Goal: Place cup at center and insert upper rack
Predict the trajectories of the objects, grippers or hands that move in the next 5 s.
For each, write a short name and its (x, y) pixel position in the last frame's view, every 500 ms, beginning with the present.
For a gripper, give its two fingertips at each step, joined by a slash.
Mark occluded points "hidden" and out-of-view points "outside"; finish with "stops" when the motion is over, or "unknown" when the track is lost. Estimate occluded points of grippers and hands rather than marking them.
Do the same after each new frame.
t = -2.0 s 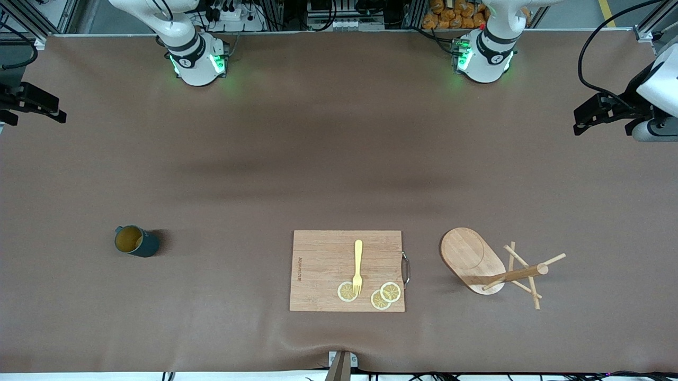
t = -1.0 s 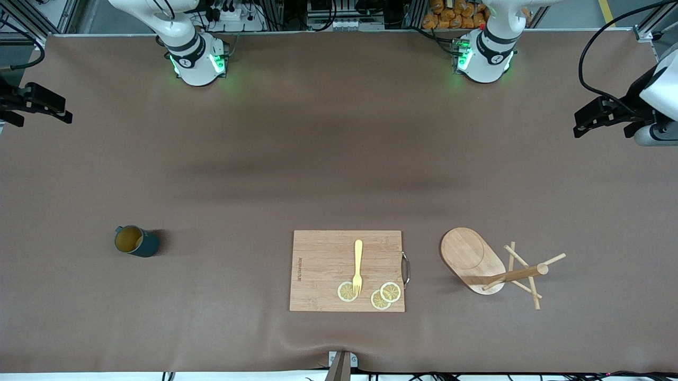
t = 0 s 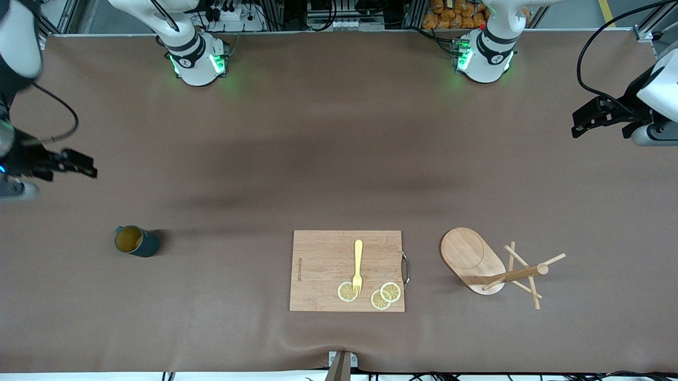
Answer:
dark teal mug: (137, 241) (137, 241) (137, 241) (137, 241) (137, 241) (144, 245) (153, 251) hidden hidden hidden hidden
robot's right gripper: (54, 178)/(94, 175) (91, 226)/(126, 222) (111, 239)/(143, 233) (124, 238)/(153, 233) (133, 240)/(153, 234) (142, 239)/(144, 238) (162, 244)/(163, 244) (225, 228)/(226, 228) (298, 190)/(300, 190) (344, 146)/(346, 146) (356, 137)/(358, 137)

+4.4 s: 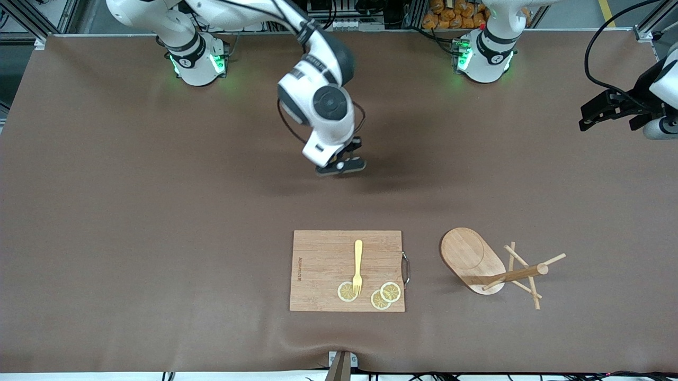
robot's left gripper: (582, 128)/(629, 126) (583, 128)/(630, 126) (582, 128)/(630, 126) (584, 128)/(632, 126) (584, 128)/(632, 126) (582, 126)/(631, 125) (575, 123)/(624, 123) (563, 118)/(608, 116) (498, 101)/(539, 89) (435, 81)/(473, 64) (370, 76)/(404, 58)
robot's right gripper: (338, 154)/(340, 153) (354, 136)/(356, 136) (354, 145)/(355, 145) (354, 147)/(356, 146) (355, 148)/(358, 148) (348, 150)/(365, 147) (340, 162)/(369, 155) (255, 154)/(293, 152) (109, 148)/(152, 143) (20, 154)/(64, 149) (13, 153)/(57, 148)

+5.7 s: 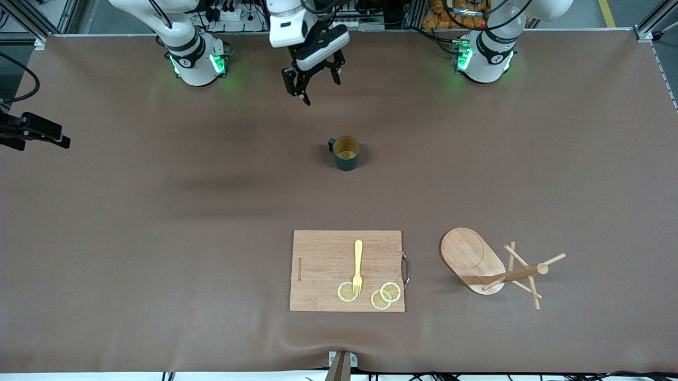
robot's left gripper: (309, 102)/(337, 84) (303, 114)/(326, 94) (299, 121)/(319, 103) (307, 129)/(322, 110) (316, 138)/(328, 119) (317, 141)/(331, 124) (319, 145)/(332, 128) (322, 148)/(333, 133) (325, 150)/(335, 136) (330, 151)/(338, 139) (334, 149)/(336, 145)

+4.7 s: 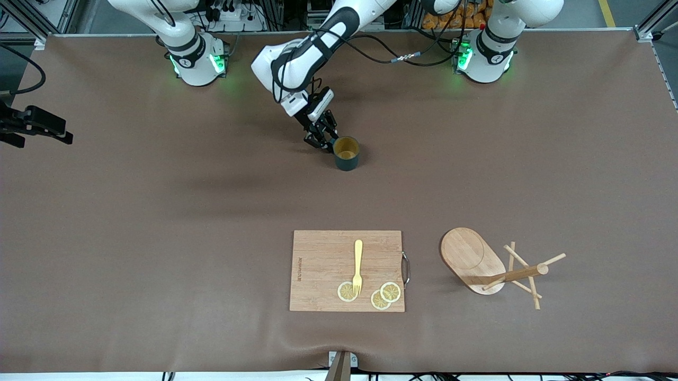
dark teal mug: (345, 153) (345, 153) (340, 147) (335, 141) (332, 133) (337, 124) (357, 127) (382, 147) (407, 167) (435, 187) (462, 206)
robot's left gripper: (332, 150)/(338, 141) (333, 150)/(335, 146) (327, 147)/(329, 143) (317, 136)/(319, 132) (311, 125)/(313, 120) (317, 116)/(319, 110) (338, 115)/(340, 108) (361, 133)/(363, 125) (399, 154)/(402, 146) (430, 174)/(433, 166) (467, 194)/(469, 187)

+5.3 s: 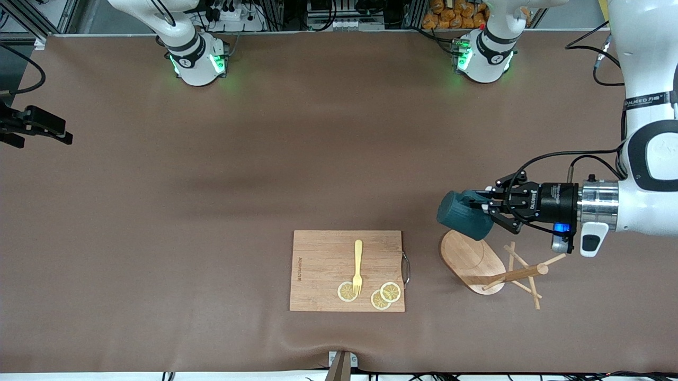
dark teal mug: (466, 215) (481, 228) (486, 234) (493, 237) (498, 240) (502, 244) (506, 246) (507, 248) (506, 251) stops
robot's left gripper: (470, 203)/(472, 195) (488, 216)/(488, 208) (494, 223)/(494, 216) (507, 224)/(506, 217) (508, 229)/(507, 222) (513, 232)/(512, 225) (518, 235)/(516, 228) (520, 236)/(518, 229) (520, 240)/(518, 232) (527, 250)/(519, 225) (536, 255)/(525, 221)

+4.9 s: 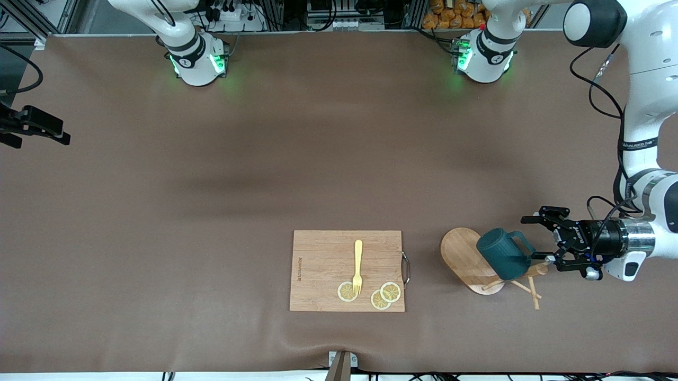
robot's left gripper: (534, 255)/(523, 221) (556, 248)/(543, 214) (568, 231)/(557, 199) (586, 206)/(579, 178) (590, 200)/(586, 174) (592, 194)/(593, 170) (594, 172)/(611, 155) (584, 151)/(616, 138) (580, 130)/(620, 120) (572, 125)/(617, 117) (569, 116)/(615, 111)
robot's right gripper: (22, 144)/(67, 140) (22, 144)/(67, 140) (19, 143)/(64, 140) (11, 142)/(57, 139) (6, 141)/(52, 139) (5, 141)/(52, 139) (3, 141)/(51, 138) (6, 141)/(54, 138) stops

